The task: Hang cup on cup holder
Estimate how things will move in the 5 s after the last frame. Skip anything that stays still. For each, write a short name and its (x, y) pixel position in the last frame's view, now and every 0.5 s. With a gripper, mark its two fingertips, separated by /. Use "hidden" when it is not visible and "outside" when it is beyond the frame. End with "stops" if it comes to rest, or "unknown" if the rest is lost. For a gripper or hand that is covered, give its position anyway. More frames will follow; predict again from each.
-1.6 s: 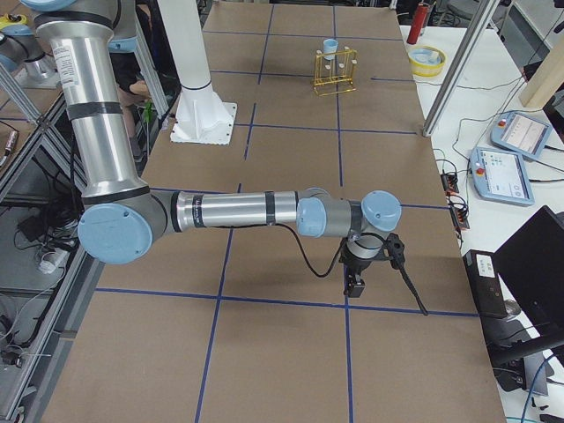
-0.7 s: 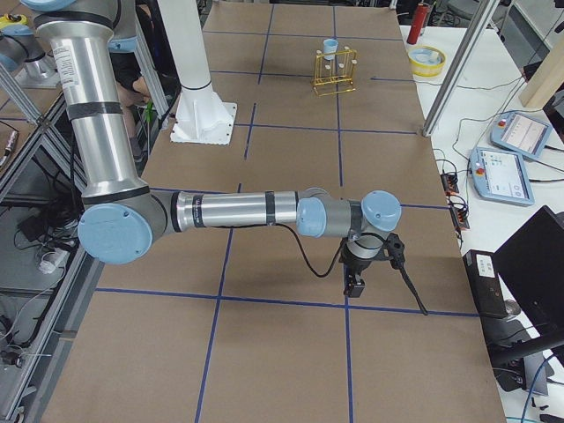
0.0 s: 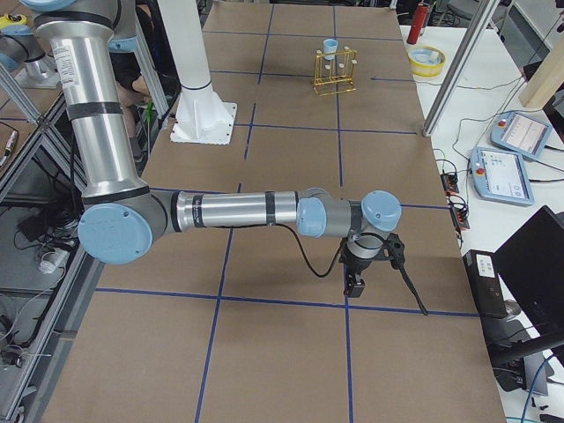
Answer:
robot's left gripper: outside outside outside outside outside/(338, 8) (336, 11)/(336, 19) (331, 17)/(332, 26) (324, 27)/(326, 35) (322, 31)/(324, 39) (323, 37)/(326, 45) (324, 41)/(326, 50)

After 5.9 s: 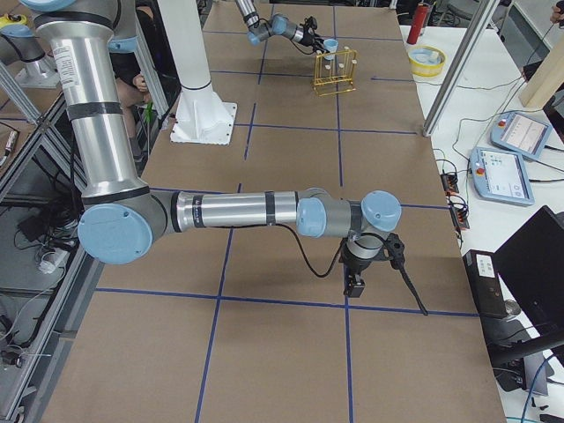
light blue cup: (330, 48) (332, 48) (334, 47) (337, 46) (337, 44) (338, 42) (336, 34) (333, 26) (330, 17) (328, 10) (326, 7)
robot's left gripper: (324, 47)/(327, 57) (324, 50)/(326, 60) (330, 49)/(333, 58) (334, 49)/(338, 58) (335, 52)/(337, 59) (337, 50)/(339, 57) (335, 42)/(336, 49) (332, 31)/(331, 41) (332, 19)/(328, 32) (334, 7)/(329, 20) (331, 0)/(328, 12)

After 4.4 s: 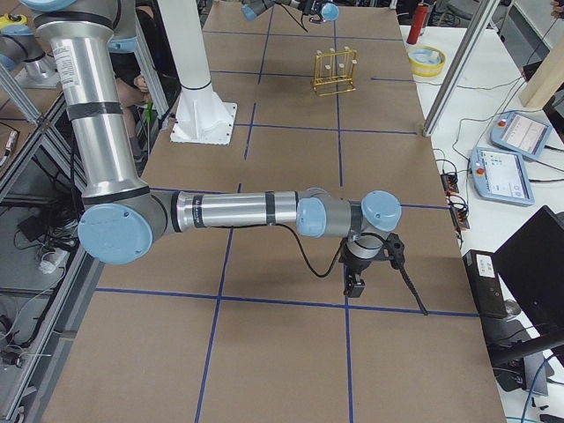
light blue cup: (329, 11) (326, 7) (321, 13) (316, 20) (312, 26) (311, 31) (311, 36) (311, 39) stops
robot's left gripper: (334, 9)/(329, 23) (332, 1)/(328, 13) (326, 4)/(323, 12) (318, 17)/(317, 21) (316, 27)/(315, 31) (316, 33)/(315, 36) (316, 35)/(315, 39) (316, 39)/(315, 42) stops

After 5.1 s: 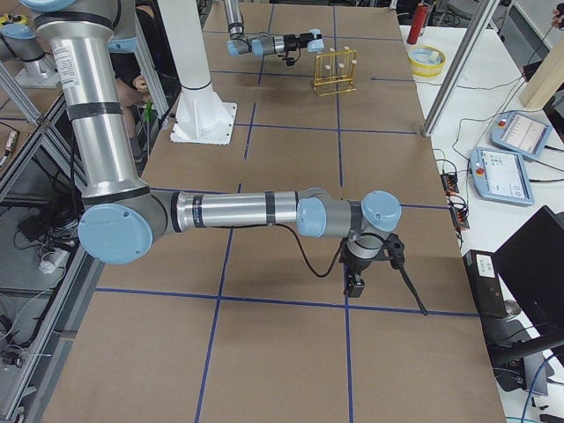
light blue cup: (315, 41) (315, 42) (316, 45) (316, 47) (316, 50) (317, 54) (317, 59) stops
robot's left gripper: (320, 40)/(318, 44) (320, 42)/(319, 45) (321, 45)/(319, 47) (321, 48)/(319, 49) (321, 51)/(320, 52) (321, 53)/(319, 53) (320, 52)/(318, 53) (320, 47)/(317, 48) (317, 28)/(315, 33) (315, 13)/(313, 24) (318, 2)/(317, 21)

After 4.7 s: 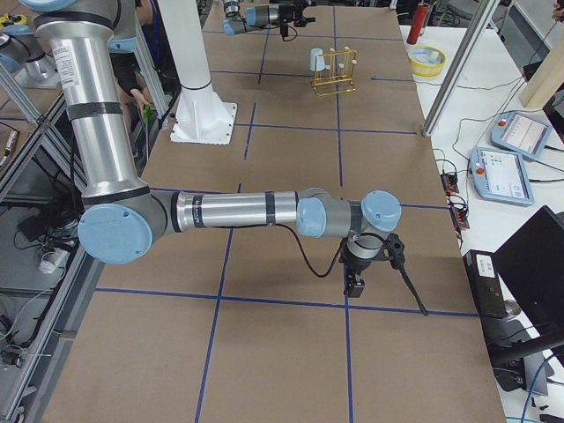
robot's left gripper: (315, 8)/(314, 22) (320, 3)/(318, 23) (321, 17)/(314, 36) (319, 33)/(309, 45) (319, 36)/(308, 45) (323, 33)/(315, 41) (333, 15)/(326, 25) (329, 4)/(323, 13) outside/(319, 7) outside/(315, 4) outside

